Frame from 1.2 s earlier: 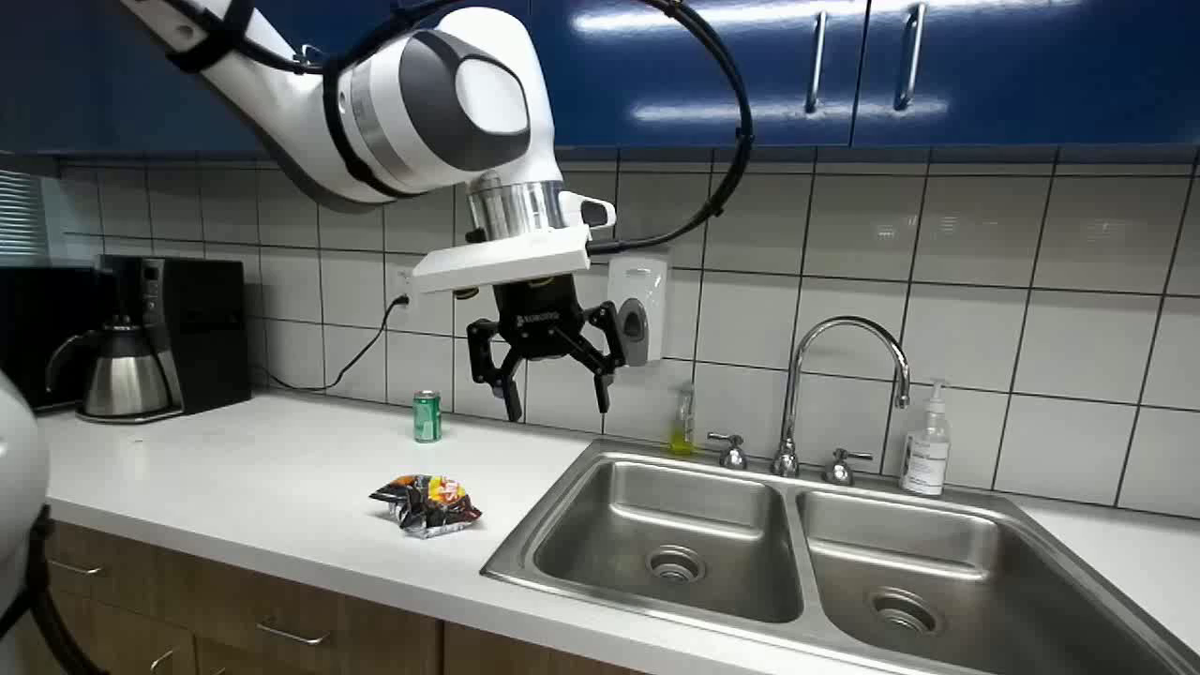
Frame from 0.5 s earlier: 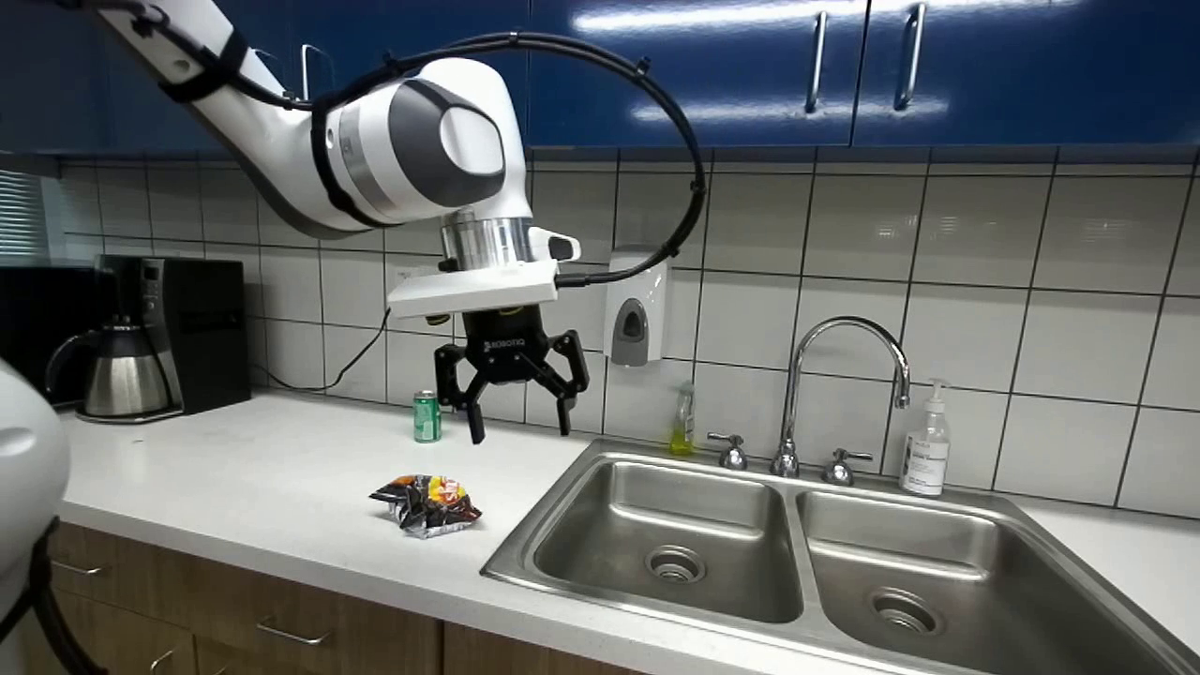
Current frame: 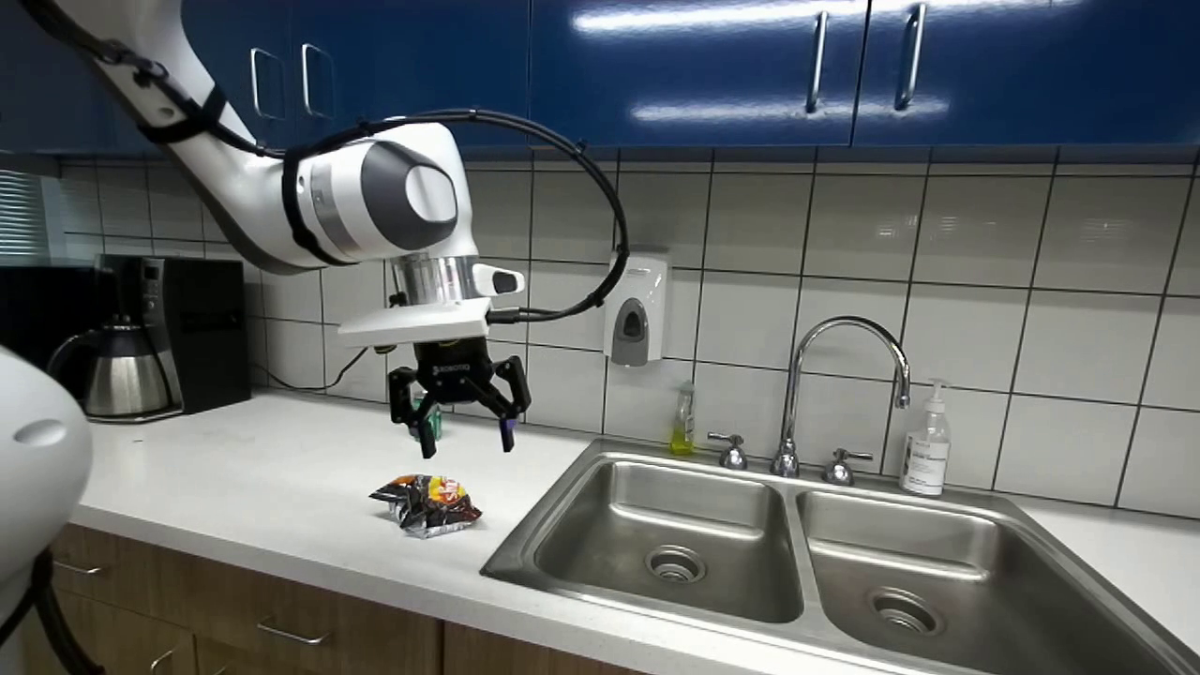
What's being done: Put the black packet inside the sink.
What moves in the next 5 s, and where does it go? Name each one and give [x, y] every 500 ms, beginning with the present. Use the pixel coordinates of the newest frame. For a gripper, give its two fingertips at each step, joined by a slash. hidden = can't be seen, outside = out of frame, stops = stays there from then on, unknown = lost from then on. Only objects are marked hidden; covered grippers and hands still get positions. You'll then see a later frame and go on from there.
black snack packet: [428, 504] [428, 504] [428, 504] [428, 504] [428, 504] [428, 504] [439, 506] [441, 508] [454, 513] [473, 502] [492, 489]
gripper: [509, 448]/[435, 457] [463, 468]/[400, 473] [440, 473]/[386, 473] [439, 478]/[392, 474] [432, 482]/[388, 477] [441, 480]/[399, 474] [467, 489]/[426, 483] [475, 497]/[437, 491] [468, 509]/[452, 506] [466, 505]/[465, 505] [489, 483]/[488, 483]

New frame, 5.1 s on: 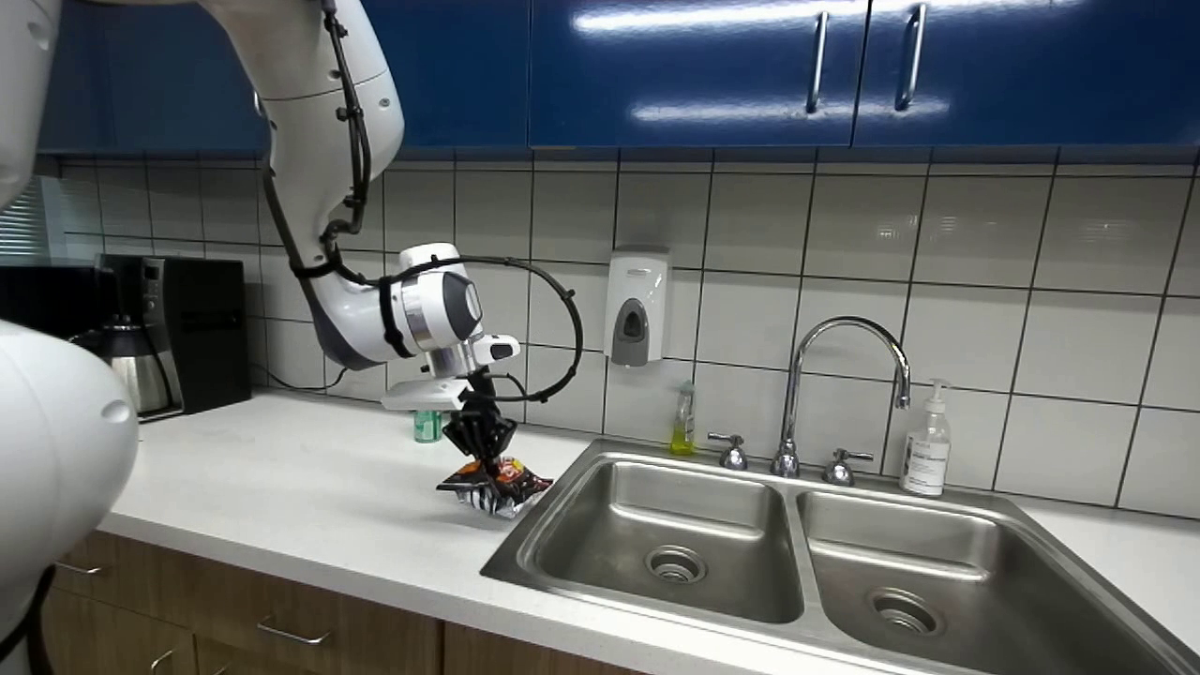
black snack packet: [495, 487] [546, 487] [597, 487] [634, 515] [652, 554] [662, 585] [662, 608] [661, 618] stops
gripper: [493, 478]/[492, 478] [534, 459]/[534, 459] [594, 466]/[593, 466] [632, 505]/[632, 505] [649, 544]/[649, 544] [659, 576]/[659, 576] [657, 604]/[657, 604] [670, 607]/[648, 603] [685, 562]/[636, 558] [673, 527]/[619, 528] [650, 499]/[588, 505]

